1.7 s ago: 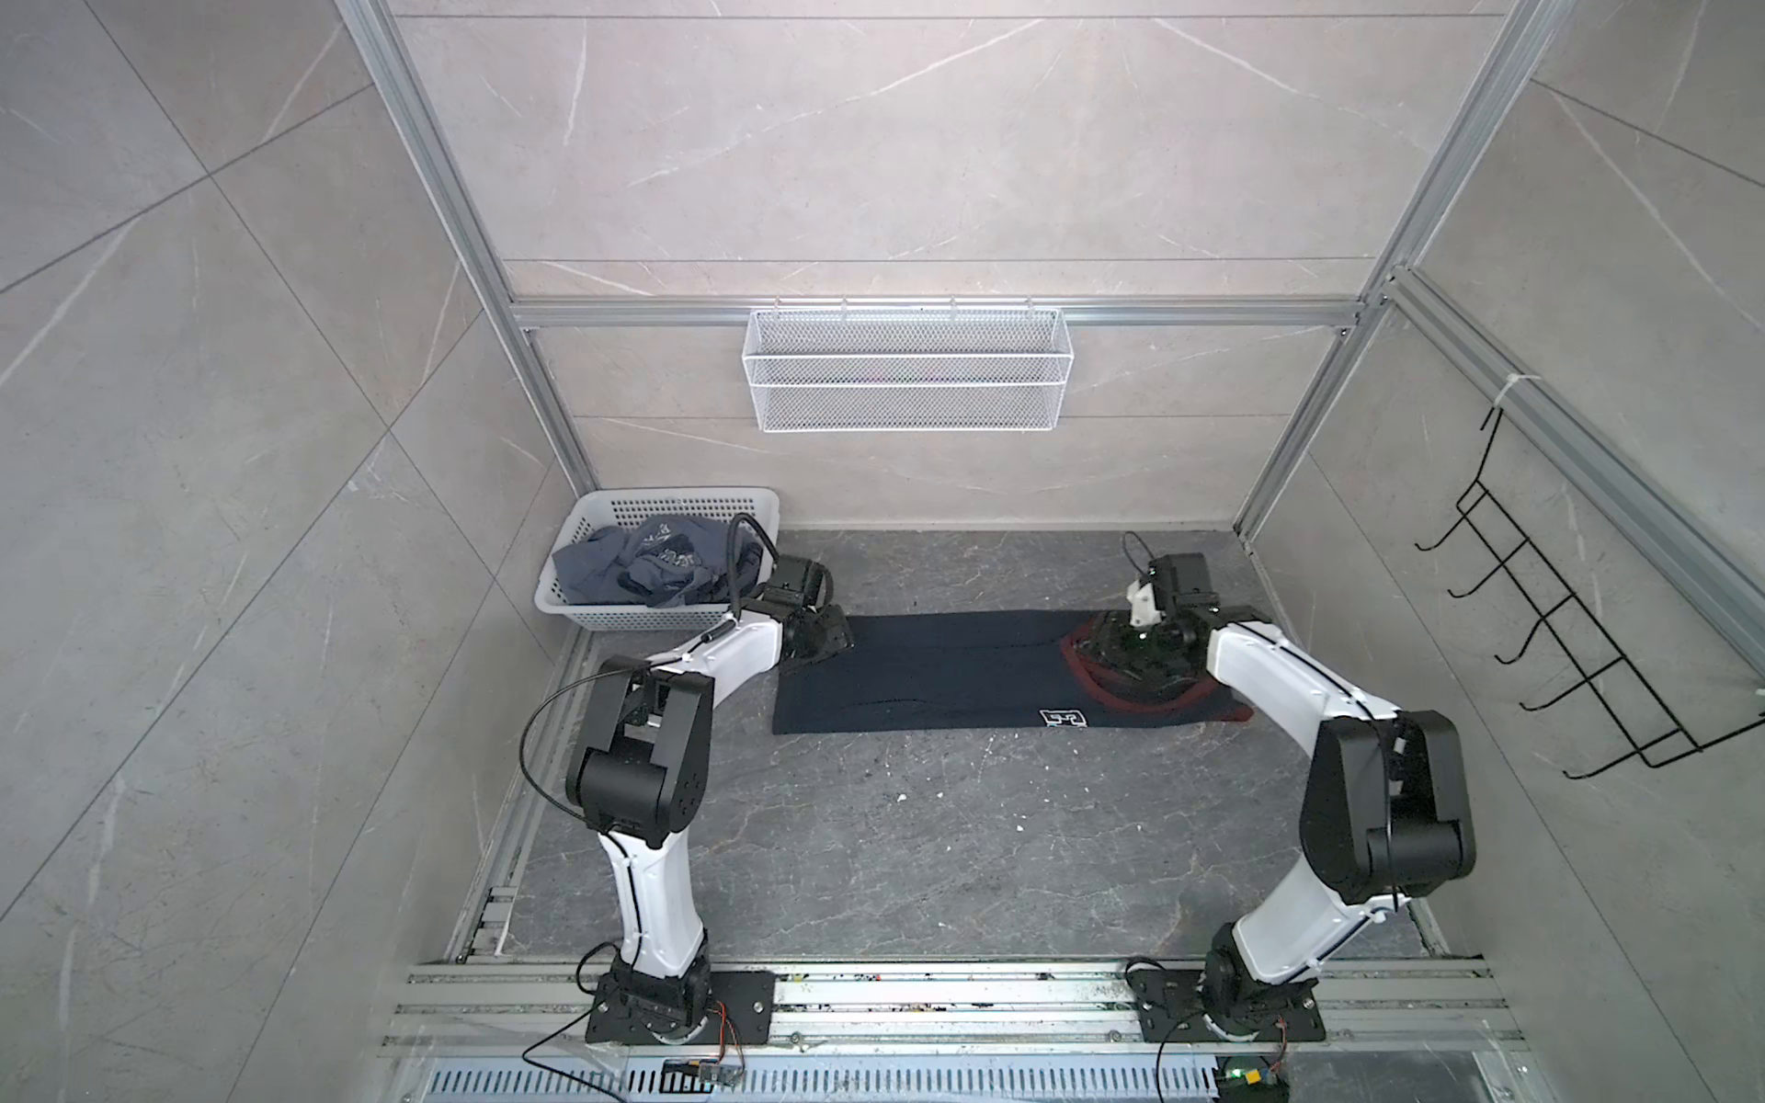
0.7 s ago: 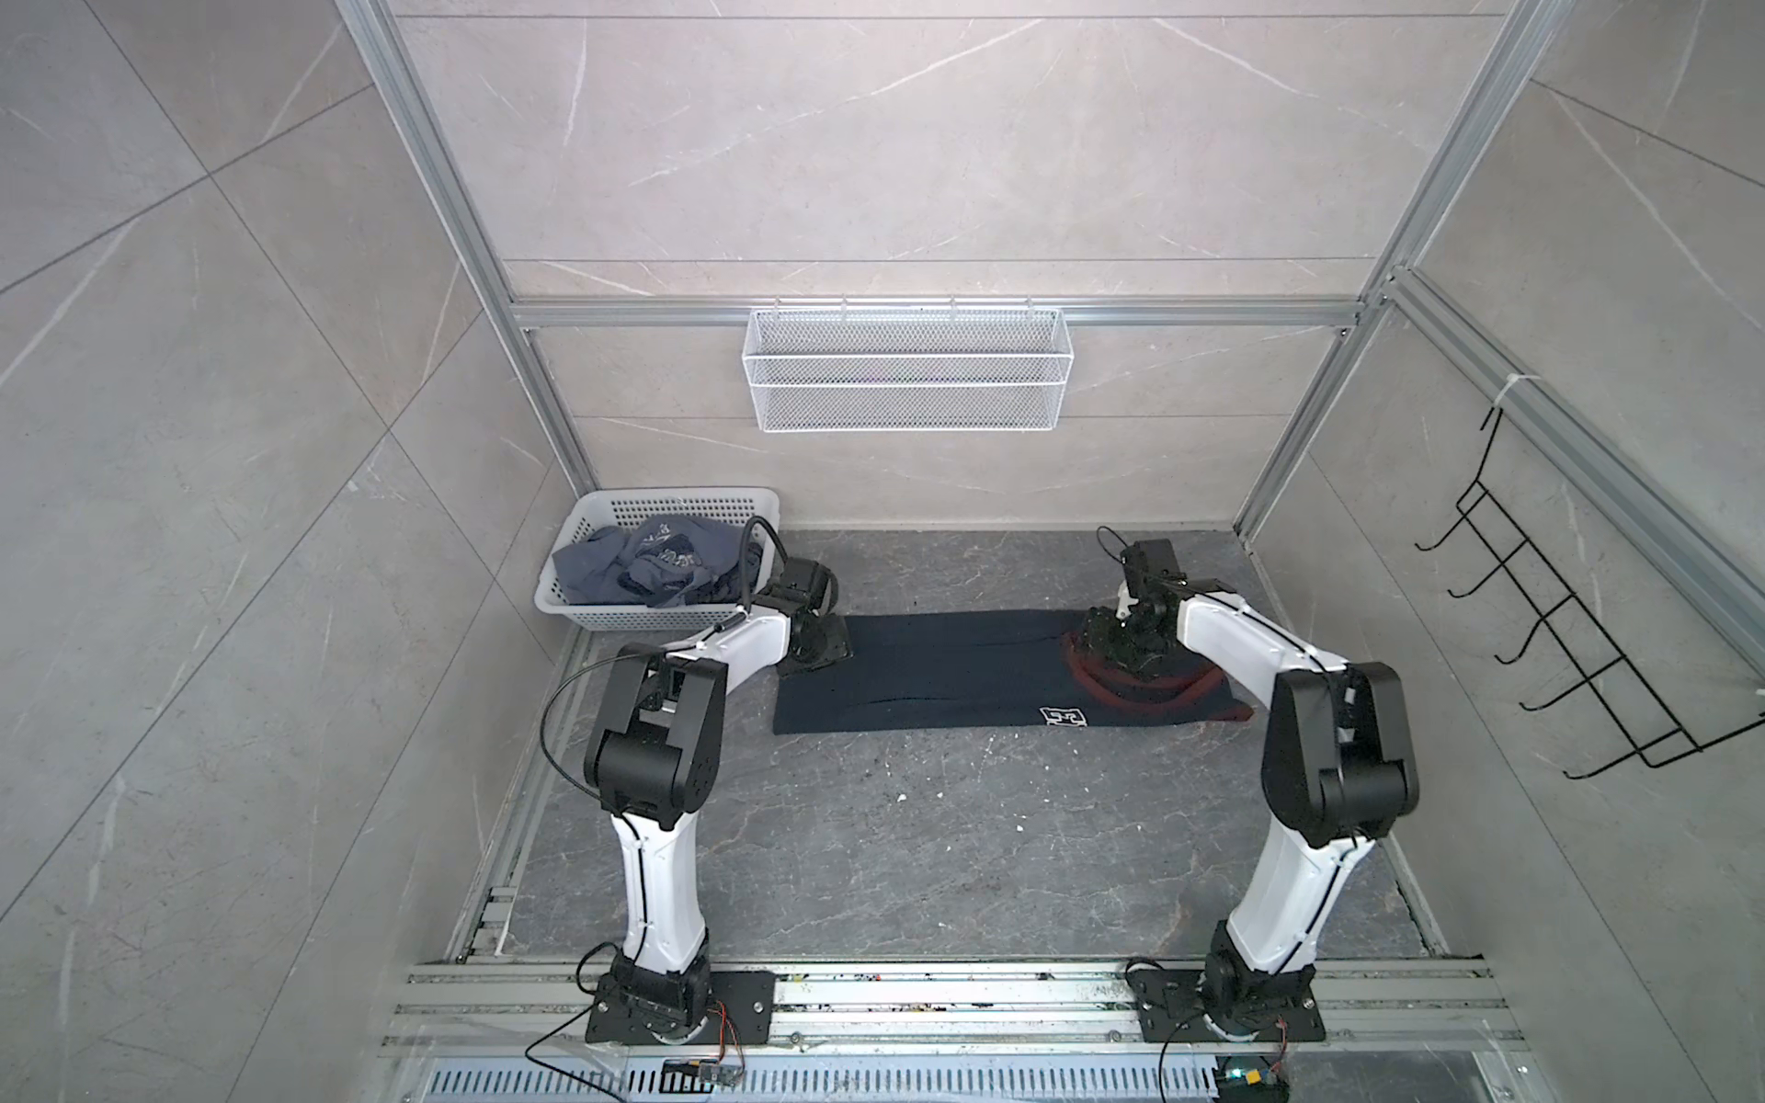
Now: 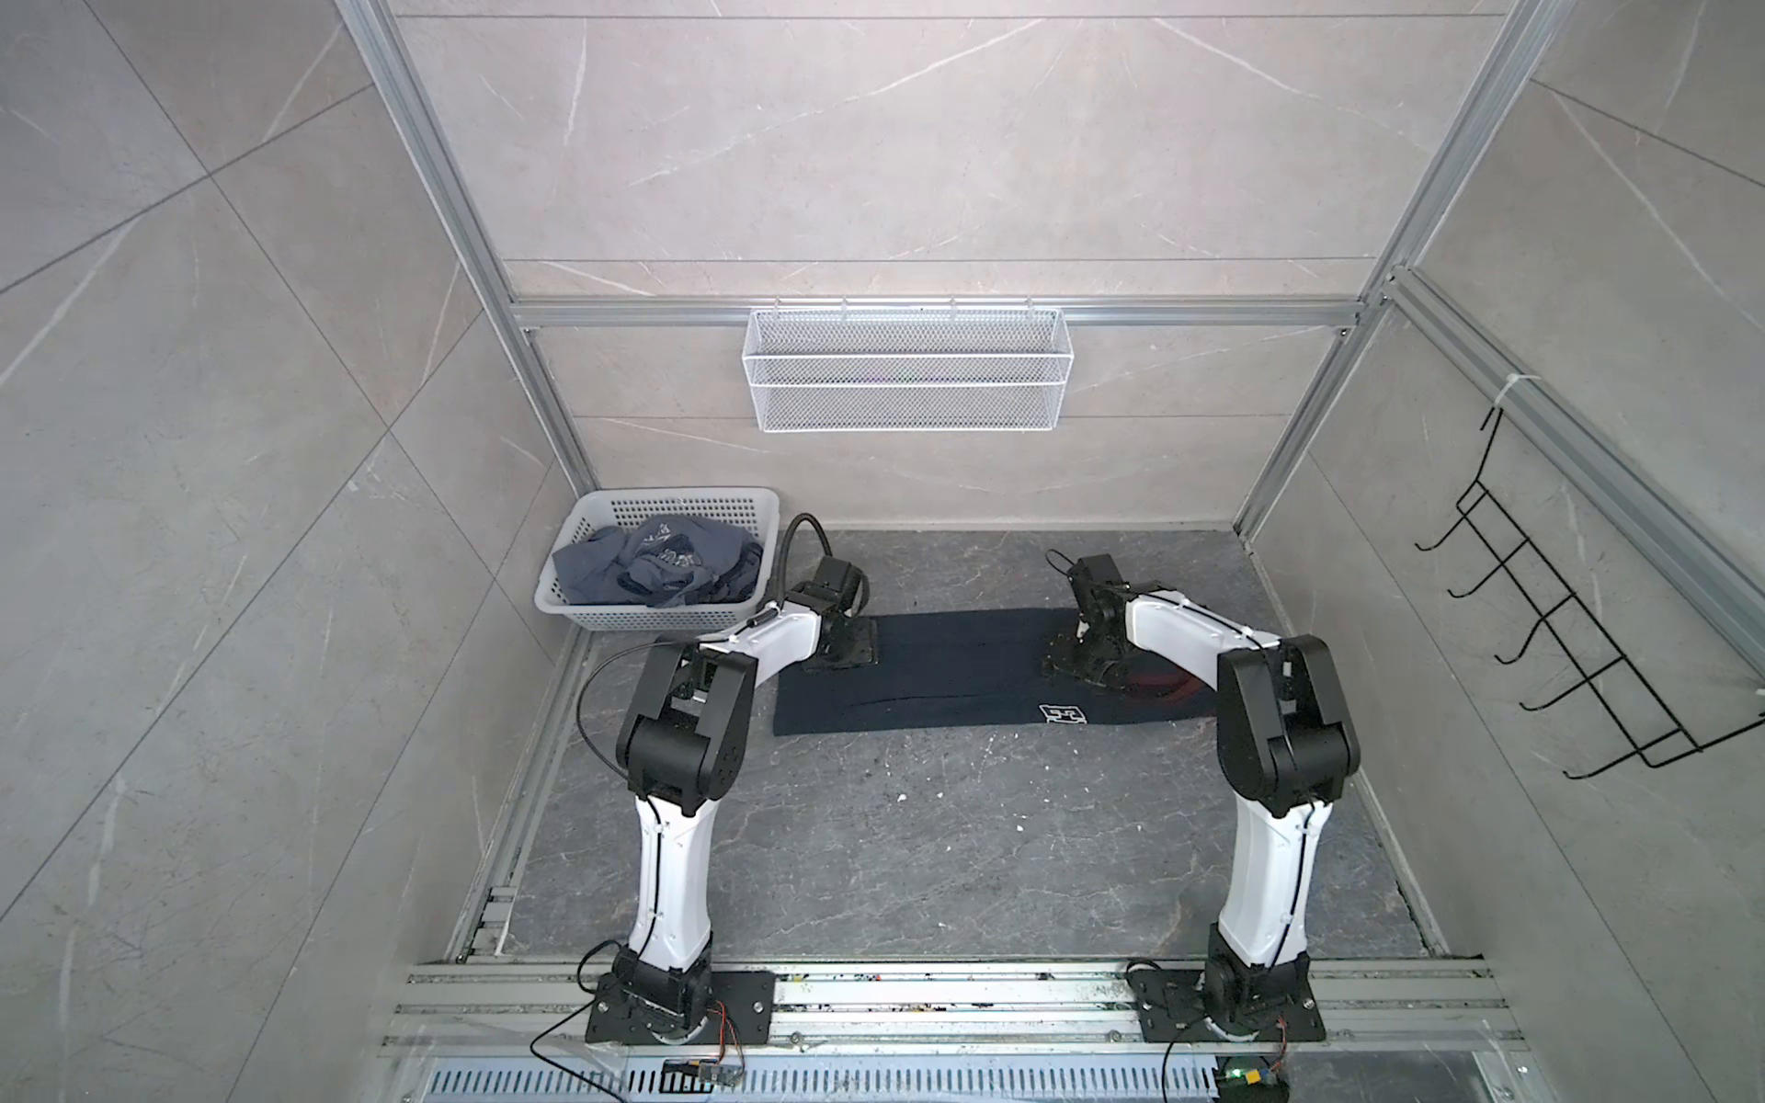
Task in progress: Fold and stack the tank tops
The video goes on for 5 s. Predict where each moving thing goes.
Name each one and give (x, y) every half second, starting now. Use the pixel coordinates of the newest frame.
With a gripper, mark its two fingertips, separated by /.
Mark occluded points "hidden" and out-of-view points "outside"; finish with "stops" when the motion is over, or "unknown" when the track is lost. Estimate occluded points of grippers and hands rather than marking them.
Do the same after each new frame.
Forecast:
navy number 23 tank top: (998, 670) (973, 688) (947, 706) (932, 717) (932, 717) (932, 717) (933, 721) (939, 751) (943, 753) (940, 707) (937, 674)
left gripper: (869, 665)/(880, 654) (923, 747)/(932, 736) (977, 830)/(984, 819) (1001, 882)/(1007, 870) (938, 879)/(943, 860) (868, 880)/(869, 857) (877, 907)/(880, 891) (879, 943)/(880, 932) (896, 926)/(896, 918) (912, 801)/(913, 792) (906, 701)/(909, 694)
right gripper: (1054, 670)/(1048, 659) (1009, 657)/(1003, 646) (964, 645)/(959, 634) (942, 635)/(935, 623) (972, 678)/(967, 661) (1005, 793)/(1004, 772) (1004, 890)/(1002, 874) (1028, 930)/(1027, 919) (1047, 926)/(1047, 917) (1030, 802)/(1029, 793) (1006, 697)/(1003, 689)

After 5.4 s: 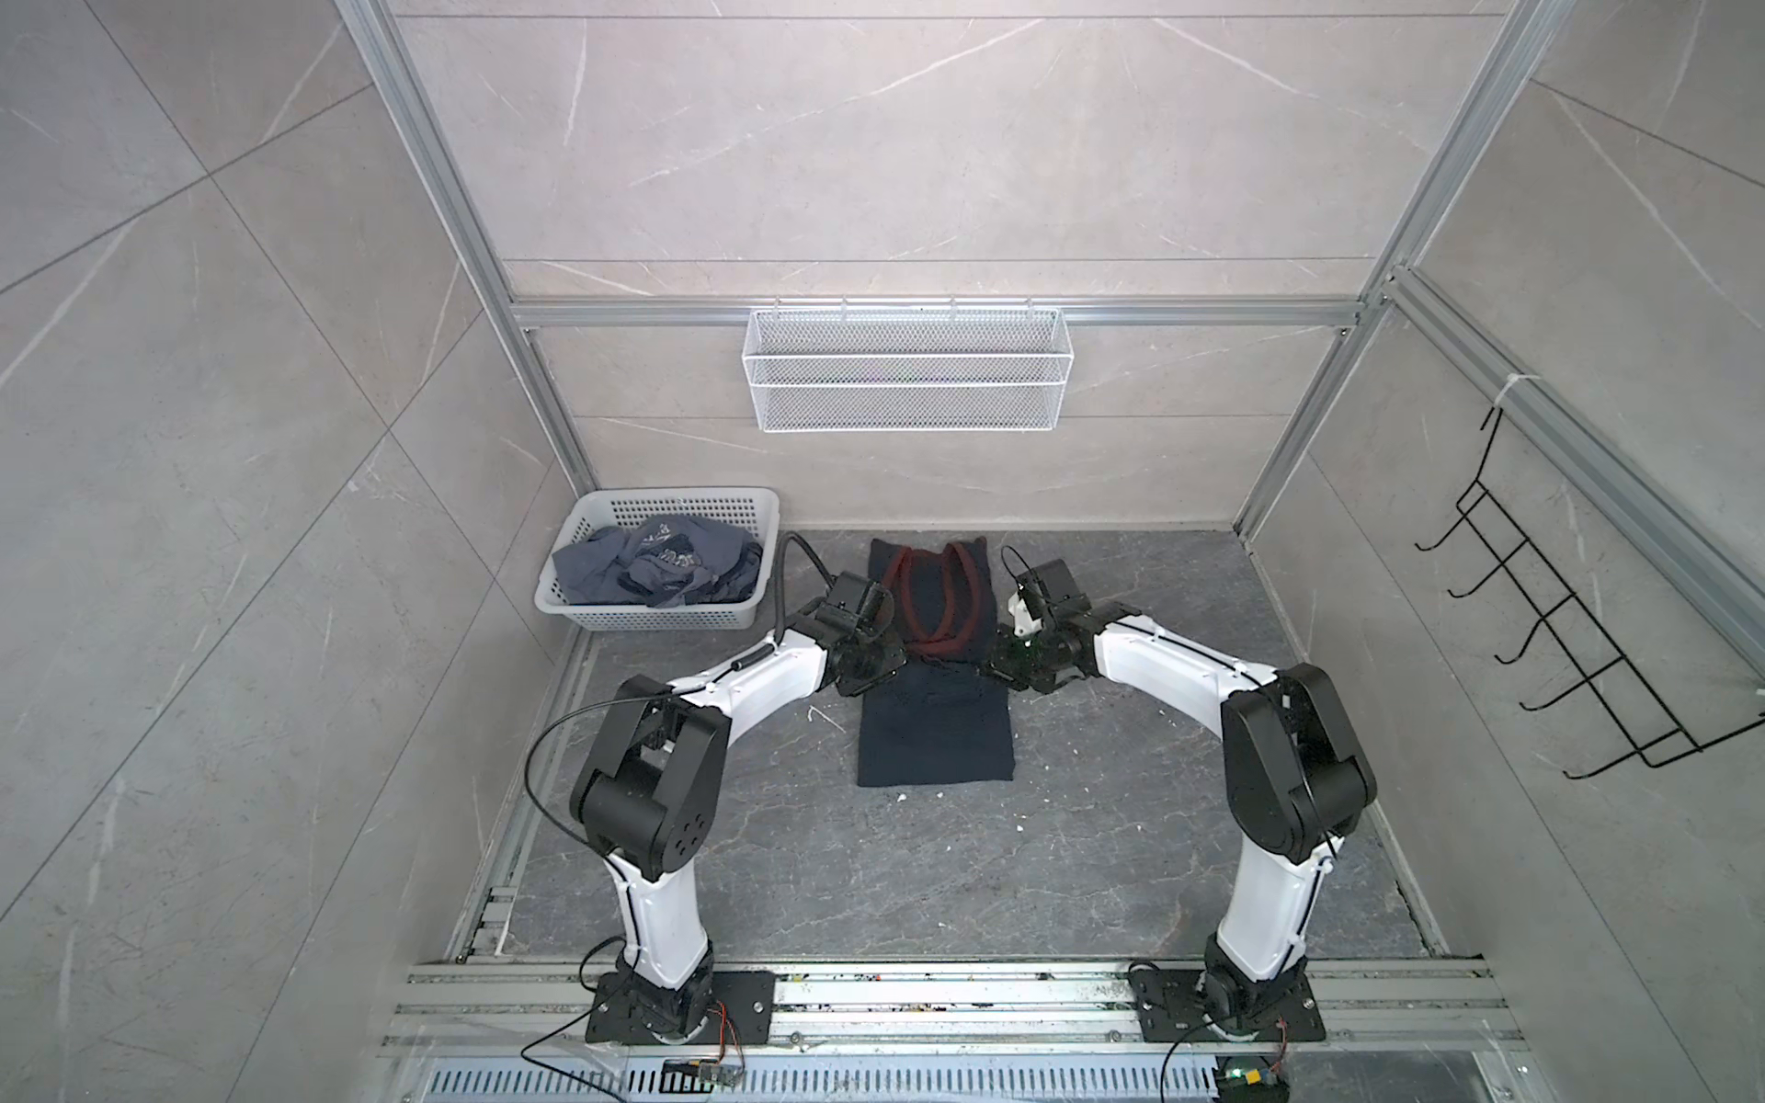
left gripper: (893, 670)/(896, 665) (874, 648)/(877, 642) (862, 714)/(872, 694) (868, 780)/(876, 761) (875, 777)/(882, 762) (876, 778)/(880, 769) (876, 788)/(879, 781) (883, 765)/(886, 757) (885, 688)/(887, 679) (880, 629)/(882, 622) (879, 598)/(881, 591)
right gripper: (993, 667)/(990, 662) (990, 640)/(987, 631) (1014, 720)/(1010, 702) (1013, 781)/(1008, 764) (1003, 775)/(999, 761) (1011, 779)/(1008, 771) (1023, 790)/(1021, 783) (1030, 764)/(1030, 756) (1013, 685)/(1012, 677) (992, 630)/(989, 623) (979, 601)/(976, 593)

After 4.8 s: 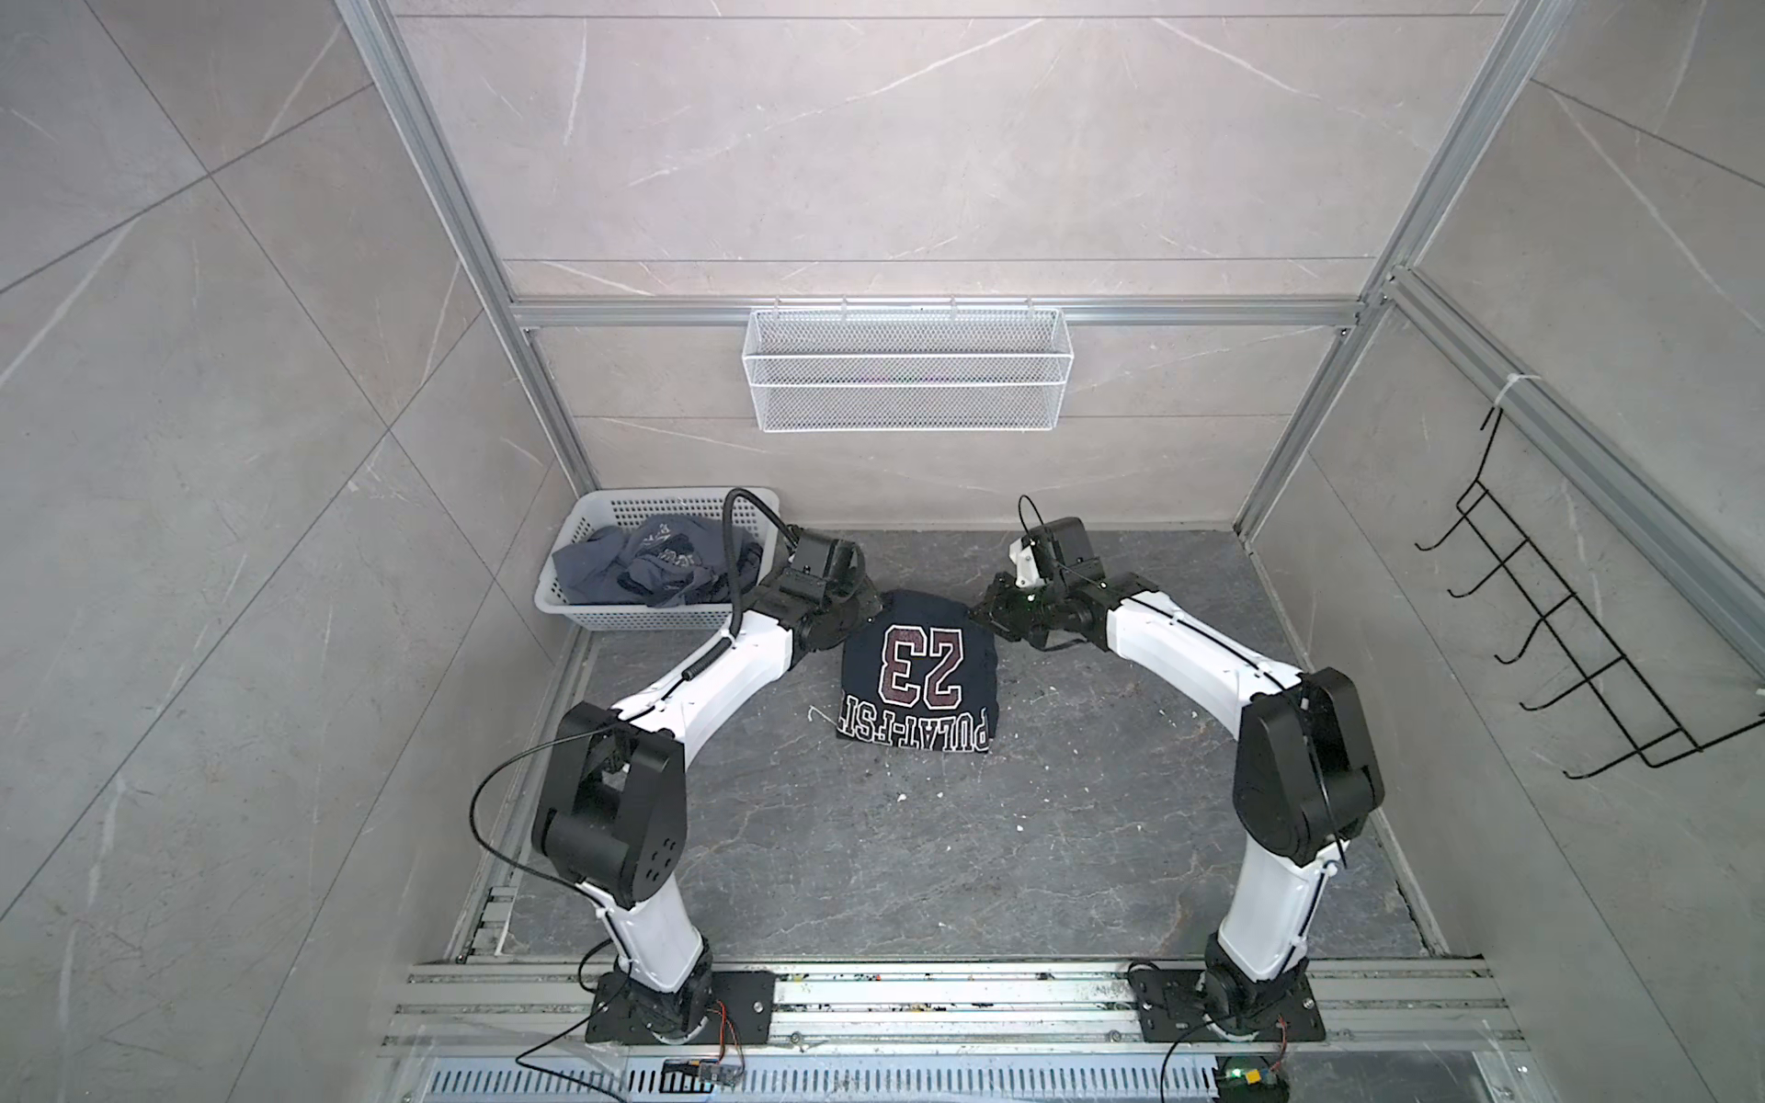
navy number 23 tank top: (918, 673) (916, 662) (916, 664) (916, 665) (1002, 655) (1065, 652) (1078, 654) (1125, 623) (1142, 604) stops
left gripper: (880, 601)/(882, 596) (877, 593)/(880, 585) (847, 630)/(859, 614) (852, 683)/(864, 667) (943, 684)/(954, 667) (972, 672)/(980, 652) (916, 703)/(916, 676) (822, 711)/(816, 684) (769, 612)/(767, 587) (692, 561)/(700, 544) (704, 567)/(723, 559)
right gripper: (982, 607)/(979, 601) (974, 593)/(971, 582) (987, 646)/(982, 628) (975, 681)/(971, 663) (1059, 672)/(1056, 655) (1100, 656)/(1097, 640) (1051, 681)/(1048, 667) (1098, 648)/(1095, 634) (1114, 620)/(1111, 607) (1088, 667)/(1085, 640) (1093, 722)/(1078, 697)

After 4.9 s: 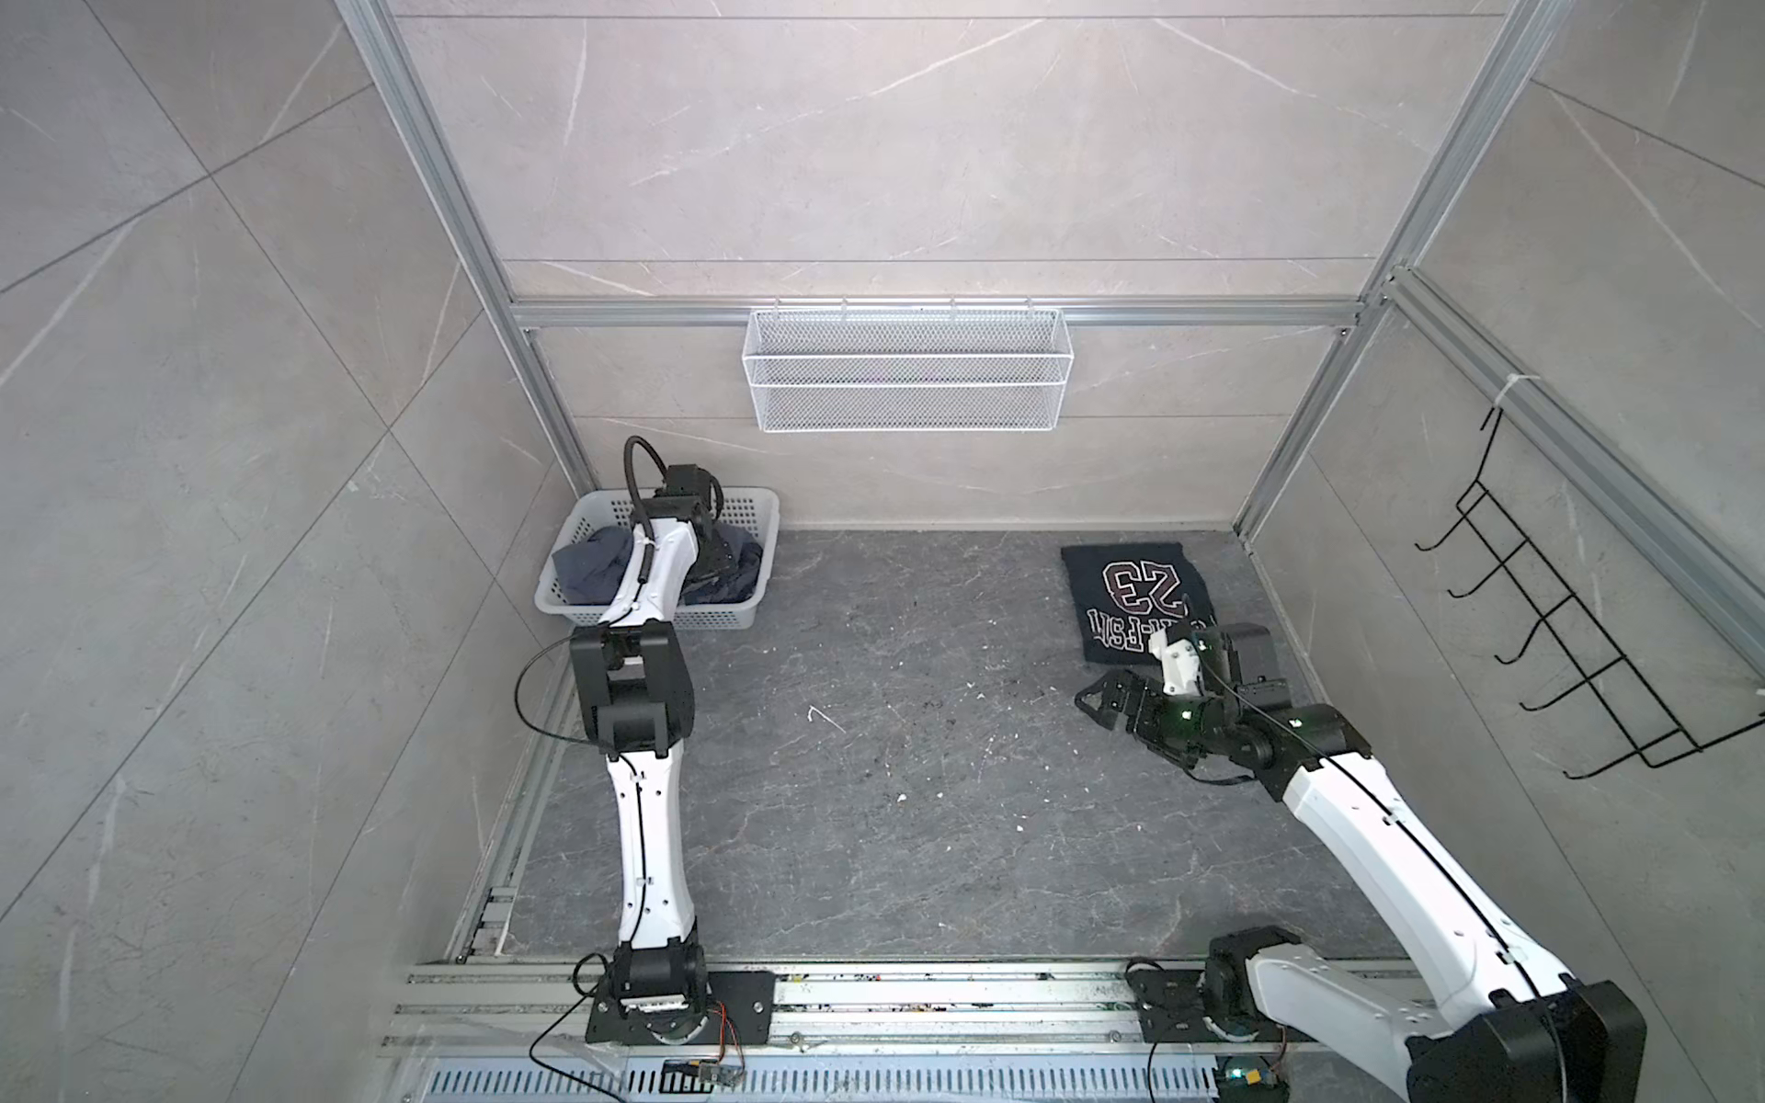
blue-grey tank top: (659, 563) (659, 565) (657, 515) (747, 508) (891, 628) (905, 756) (905, 757) (907, 762) (843, 764) (817, 797) (816, 805)
left gripper: (703, 565)/(723, 557) (709, 576)/(723, 568) (667, 447)/(674, 439) (717, 379)/(718, 371) (821, 524)/(822, 508) (857, 730)/(863, 705) (937, 737)/(947, 720) (963, 719)/(970, 708) (754, 701)/(758, 693) (732, 718)/(735, 709) (742, 720)/(745, 712)
right gripper: (1092, 720)/(1078, 695) (1098, 731)/(1078, 706) (1101, 739)/(1082, 715) (1104, 746)/(1084, 721) (1107, 747)/(1086, 722) (1105, 749)/(1085, 725) (1095, 756)/(1073, 732) (1081, 766)/(1061, 743) (1061, 771)/(1042, 751) (990, 812)/(973, 795) (923, 808)/(911, 792)

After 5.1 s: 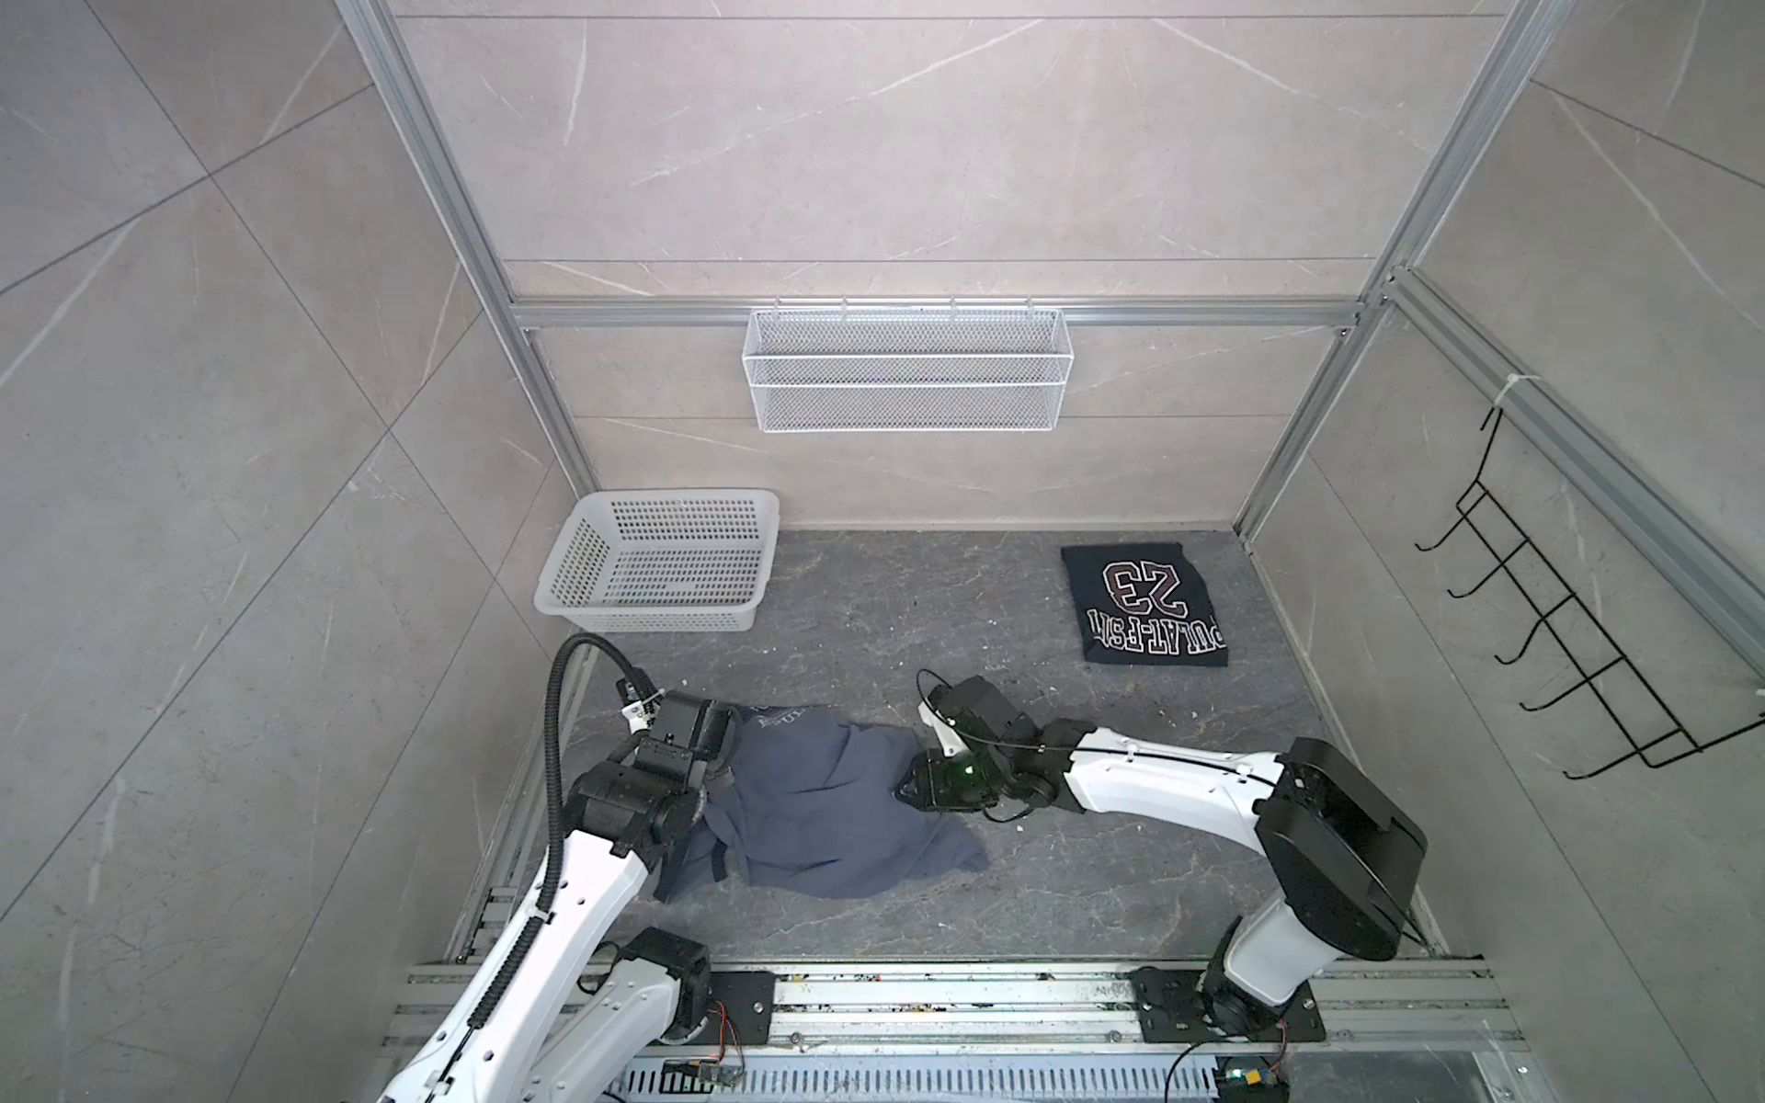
blue-grey tank top: (816, 805) (816, 805) (816, 805) (838, 775) (932, 772) stops
left gripper: (742, 720)/(745, 711) (739, 720)/(742, 711) (737, 720)/(740, 711) (687, 700)/(689, 692) (780, 689)/(780, 681) (813, 794)/(816, 769) (813, 792)/(816, 765) (820, 754)/(823, 730) (821, 734)/(823, 719) (809, 732)/(811, 724) (783, 735)/(785, 727)
right gripper: (910, 805)/(899, 789) (918, 801)/(910, 789) (925, 798)/(922, 789) (1026, 687)/(1023, 678) (1109, 678)/(1109, 670) (1084, 720)/(1084, 711) (1104, 711)/(1104, 702) (1109, 711)/(1109, 703) (1108, 720)/(1108, 711) (1101, 712)/(1098, 702) (1089, 692)/(1078, 677)

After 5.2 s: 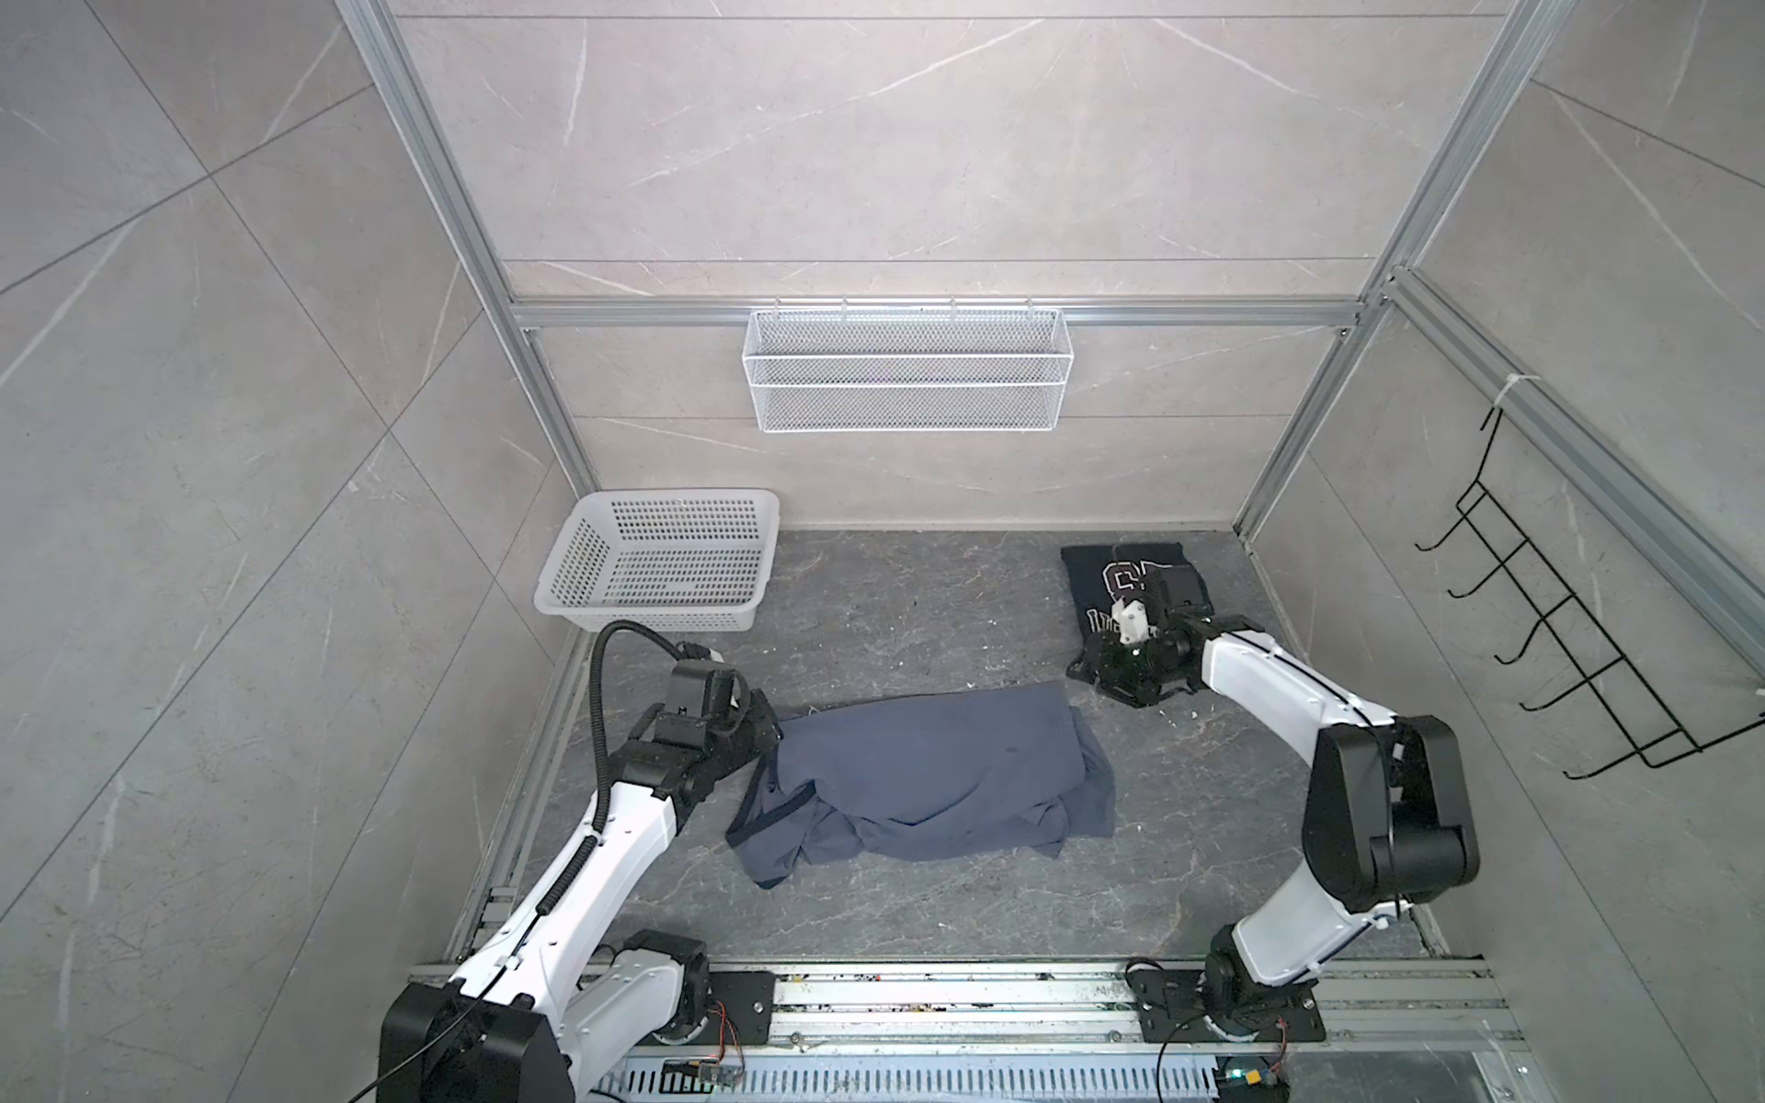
blue-grey tank top: (924, 778) (924, 778) (924, 778) (920, 764) (917, 739) (932, 678) (945, 776) (908, 820) (932, 686) (968, 649) (943, 750)
left gripper: (772, 736)/(775, 728) (772, 736)/(775, 728) (772, 736)/(775, 728) (762, 708)/(763, 700) (739, 666)/(738, 658) (647, 596)/(641, 587) (565, 645)/(554, 637) (762, 605)/(757, 597) (752, 585)/(749, 577) (710, 572)/(705, 564) (728, 551)/(723, 546)
right gripper: (1084, 684)/(1070, 667) (1086, 715)/(1072, 699) (1071, 725)/(1063, 715) (1087, 691)/(1084, 683) (1127, 640)/(1128, 632) (1280, 560)/(1286, 551) (1436, 615)/(1443, 604) (1158, 609)/(1161, 601) (1176, 574)/(1178, 565) (1282, 532)/(1287, 523) (1230, 540)/(1235, 532)

